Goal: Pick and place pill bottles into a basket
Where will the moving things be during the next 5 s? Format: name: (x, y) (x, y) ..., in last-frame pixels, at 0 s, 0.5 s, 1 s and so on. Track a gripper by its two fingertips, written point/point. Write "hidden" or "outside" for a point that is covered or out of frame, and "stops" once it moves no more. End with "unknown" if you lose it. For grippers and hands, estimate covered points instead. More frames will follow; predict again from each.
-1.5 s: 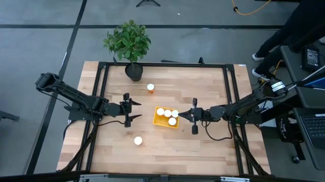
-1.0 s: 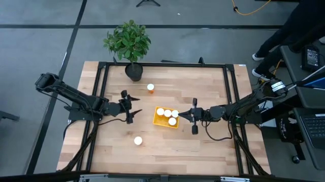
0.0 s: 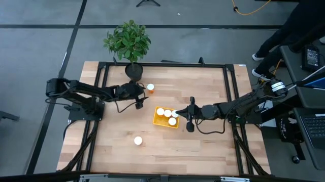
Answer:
orange pill bottle: (151, 88) (151, 88) (151, 88) (151, 88) (151, 89) (152, 90) (153, 95) (152, 106) (154, 113) (160, 117) (163, 119)
white bottle cap: (150, 87) (150, 87) (150, 87) (150, 87) (151, 87) (151, 89) (152, 93) (151, 104) (152, 112) (159, 117) (163, 119)
robot's left gripper: (146, 89)/(148, 97) (147, 86)/(150, 93) (150, 84)/(153, 91) (150, 84)/(154, 91) (151, 85)/(153, 90) (154, 88)/(155, 94) (155, 91)/(155, 97) (155, 103)/(153, 110) (156, 112)/(154, 119) (163, 115)/(161, 123) (167, 119)/(165, 126)

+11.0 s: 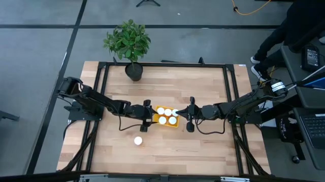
robot's left gripper: (158, 114)/(157, 123) (159, 114)/(159, 123) (161, 114)/(161, 123) (161, 114)/(161, 123) (162, 111)/(163, 120) (163, 110)/(163, 119) (164, 106)/(164, 115) (164, 106)/(164, 115) (164, 106)/(164, 115) (165, 105)/(165, 114) (157, 110)/(156, 120)

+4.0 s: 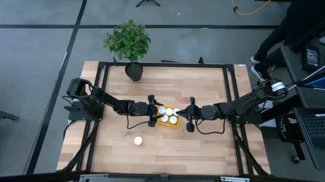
robot's left gripper: (164, 106)/(164, 115) (165, 105)/(165, 114) (157, 110)/(156, 120) (145, 126)/(143, 136) (137, 134)/(134, 144) (137, 136)/(135, 146) (137, 135)/(136, 145) (139, 134)/(138, 144) (140, 134)/(138, 143) (141, 135)/(138, 144) (141, 137)/(138, 144)

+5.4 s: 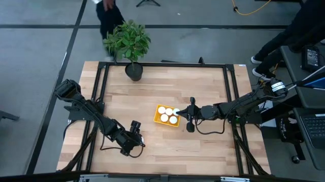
orange pill bottle: (140, 140) (147, 128) (153, 117) (155, 114) (156, 115) (156, 114) (155, 113) (155, 114) (157, 114) (157, 114) (160, 115)
robot's left gripper: (142, 136)/(139, 144) (147, 127)/(144, 135) (154, 114)/(152, 121) (156, 110)/(154, 117) (157, 112)/(156, 119) (157, 110)/(156, 117) (155, 108)/(154, 116) (156, 109)/(155, 116) (157, 109)/(156, 117) (158, 109)/(157, 117) (160, 111)/(159, 118)

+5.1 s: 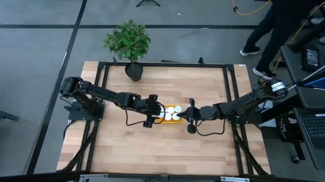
white bottle cap: (168, 117) (168, 118) (168, 120) (168, 129) (167, 135) stops
robot's left gripper: (161, 110)/(160, 118) (162, 110)/(161, 118) (163, 112)/(161, 119) (162, 111)/(161, 118) (164, 111)/(162, 119) (163, 111)/(161, 119) (152, 109)/(151, 113) (136, 111)/(136, 111) (127, 105)/(127, 105) stops
robot's right gripper: (177, 116)/(177, 116) (177, 116)/(177, 116) (177, 116)/(177, 116) (177, 116)/(177, 116) (177, 116)/(177, 116) (177, 116)/(177, 116) (176, 115)/(176, 115) (178, 114)/(178, 114) (183, 112)/(183, 112) (195, 105)/(195, 105) (202, 105)/(202, 105)

